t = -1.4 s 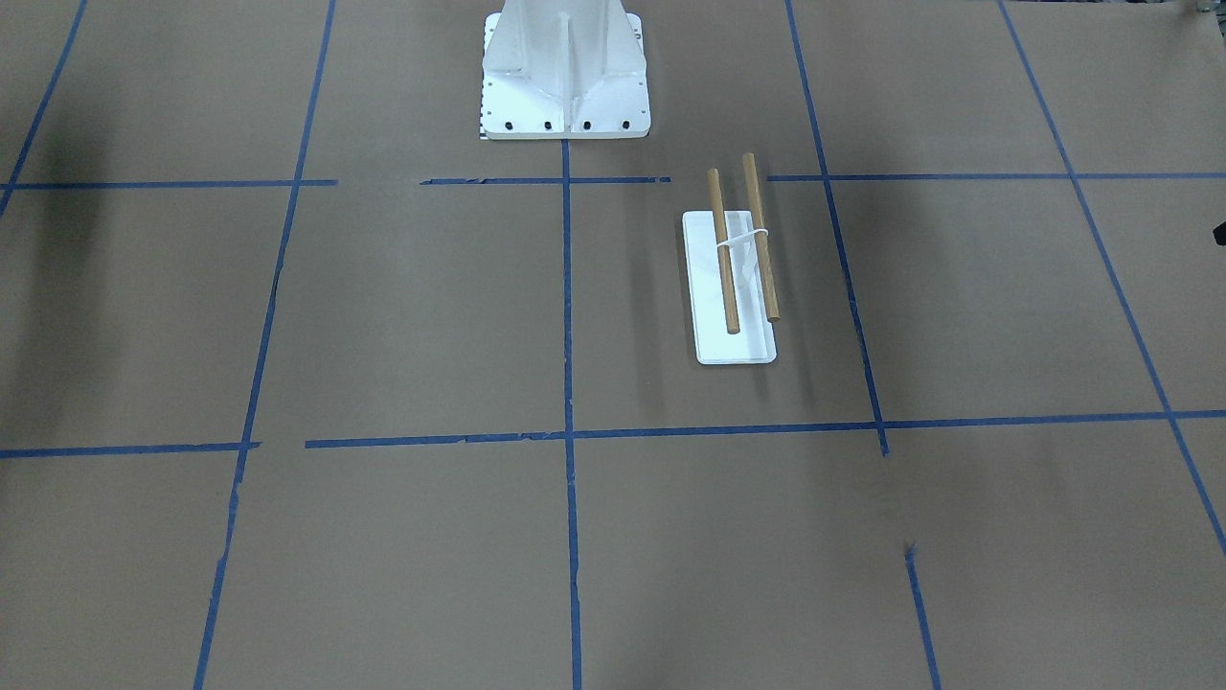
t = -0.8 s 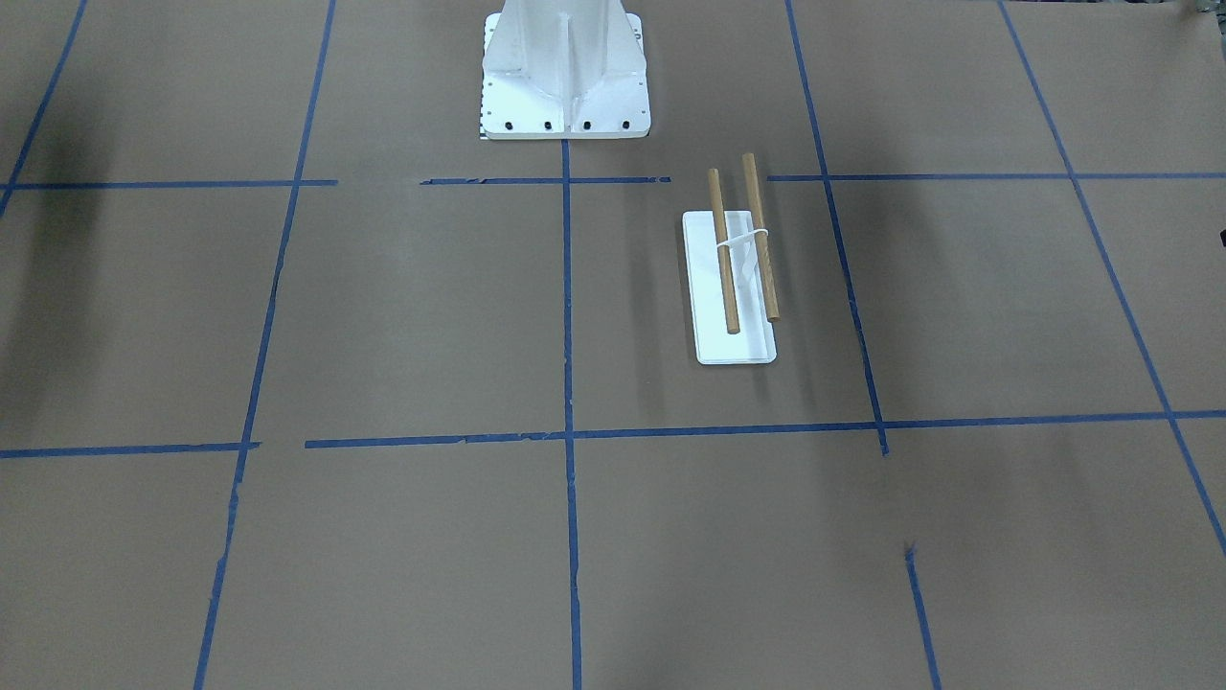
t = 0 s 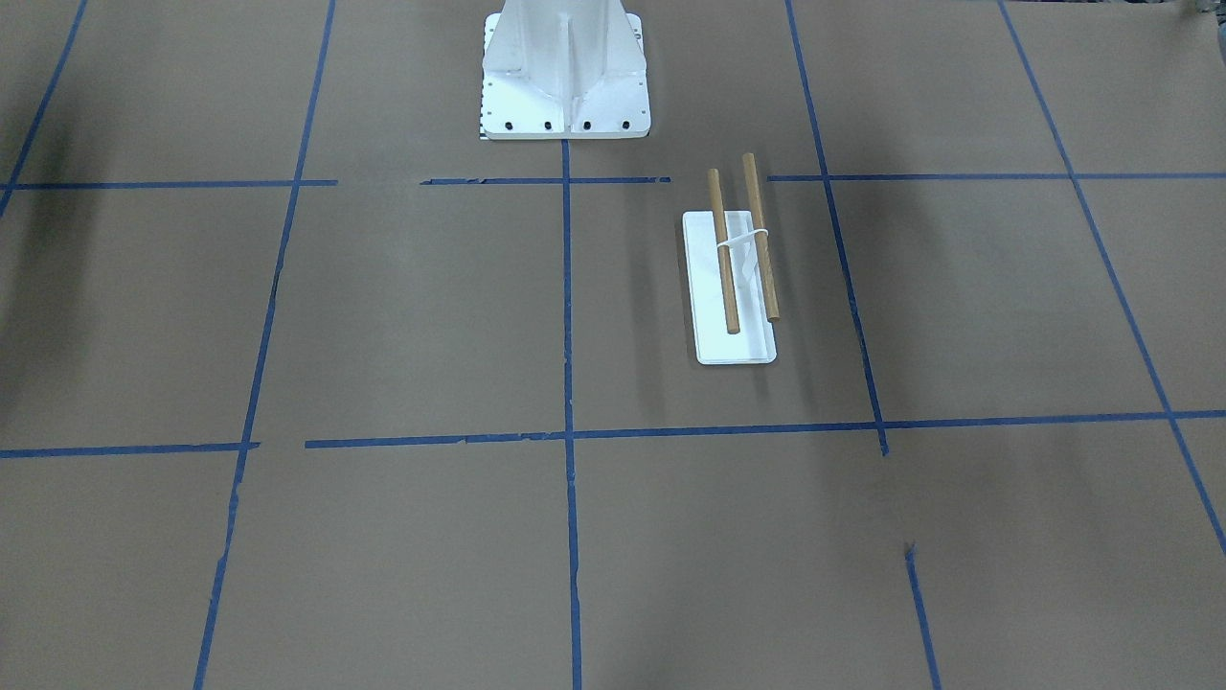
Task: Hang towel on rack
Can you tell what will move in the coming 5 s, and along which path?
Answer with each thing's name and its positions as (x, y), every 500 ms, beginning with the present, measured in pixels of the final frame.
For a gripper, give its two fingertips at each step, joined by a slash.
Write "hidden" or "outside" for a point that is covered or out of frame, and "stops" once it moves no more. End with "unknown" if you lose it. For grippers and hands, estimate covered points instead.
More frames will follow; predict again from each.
purple towel: hidden hidden hidden hidden hidden hidden hidden hidden hidden (483, 299) (524, 291)
robot's left gripper: outside outside outside outside outside outside outside outside (1196, 275)/(1131, 262) (927, 292)/(874, 291) (731, 249)/(680, 268)
robot's right gripper: outside outside outside outside outside outside outside outside (33, 261)/(33, 262) (366, 218)/(366, 218) (538, 181)/(537, 181)

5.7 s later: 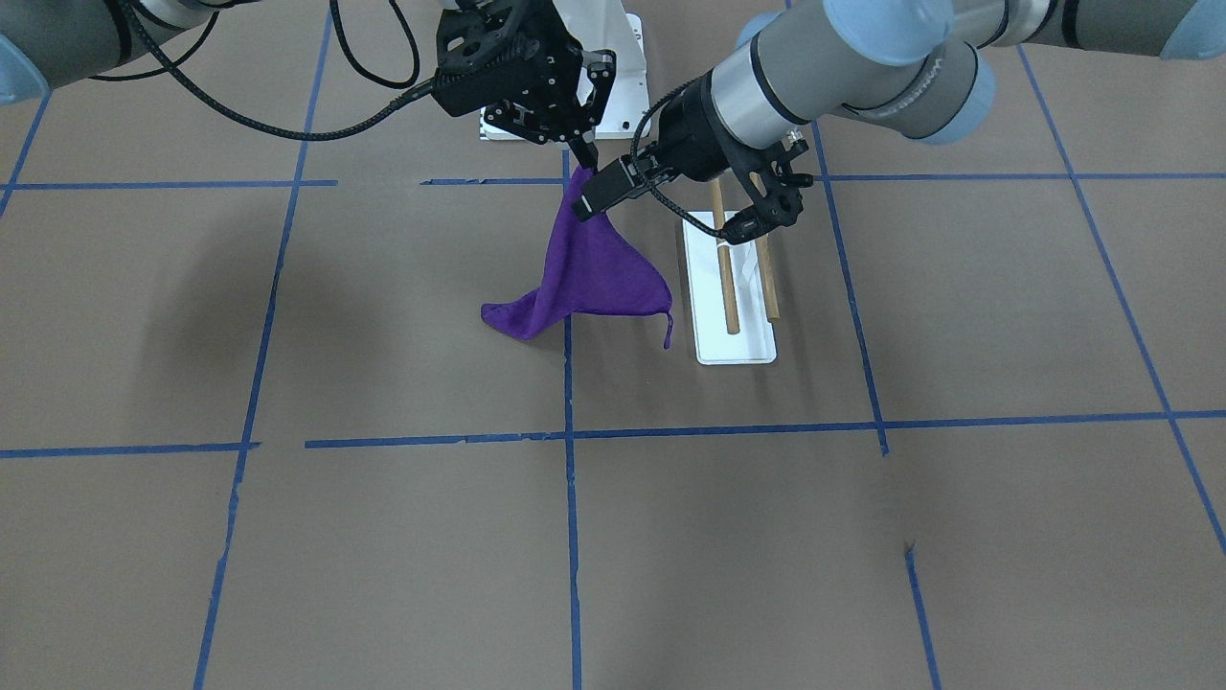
purple towel: (588, 276) (586, 280) (590, 280) (611, 273) (674, 254) (717, 270) (743, 269) (744, 273) (734, 279) (724, 285) (724, 286)
robot's left gripper: (629, 195)/(578, 215) (606, 189)/(570, 203) (587, 196)/(586, 196) (605, 195)/(604, 196) (699, 175)/(698, 175) (813, 209)/(812, 209) (876, 236)/(875, 235) (902, 255)/(899, 254) (956, 264)/(909, 251) (1111, 291)/(1043, 268) outside/(1224, 264)
robot's right gripper: (593, 161)/(593, 161) (595, 160)/(594, 160) (593, 161)/(592, 162) (582, 160)/(536, 175) (511, 158)/(432, 187) (496, 171)/(417, 198) (489, 180)/(409, 206) (486, 186)/(406, 210) (424, 222)/(343, 238) (222, 297)/(134, 306) outside

